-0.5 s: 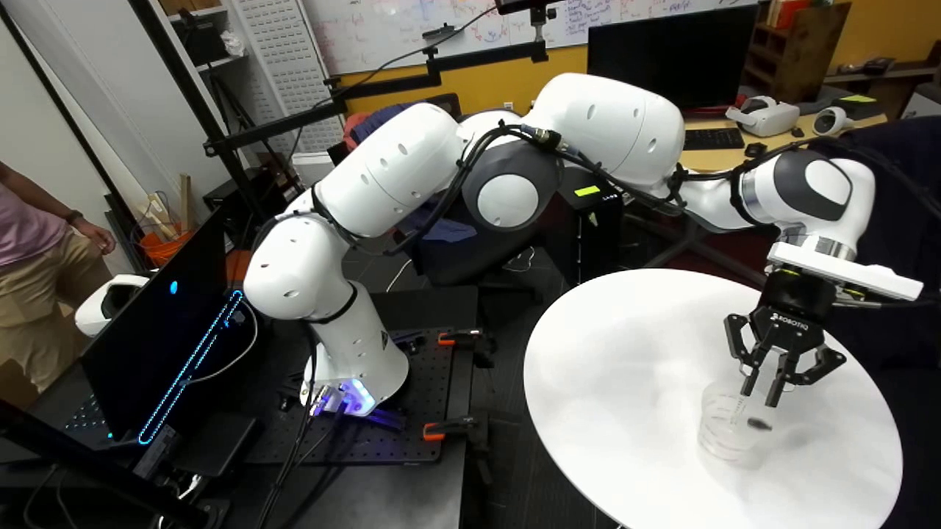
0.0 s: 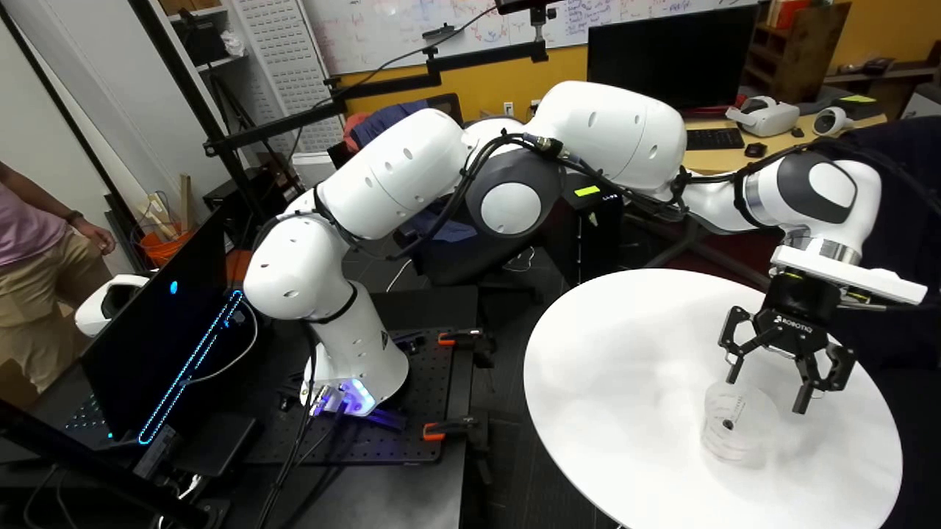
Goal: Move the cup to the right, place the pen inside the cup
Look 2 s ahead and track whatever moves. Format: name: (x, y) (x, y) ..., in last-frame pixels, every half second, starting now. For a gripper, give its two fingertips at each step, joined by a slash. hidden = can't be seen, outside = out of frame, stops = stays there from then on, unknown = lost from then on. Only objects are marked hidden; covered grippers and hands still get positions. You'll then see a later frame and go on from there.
gripper: (795, 412)/(734, 386) (805, 403)/(730, 371) (800, 381)/(728, 349) (794, 343)/(735, 313) (818, 331)/(771, 299)

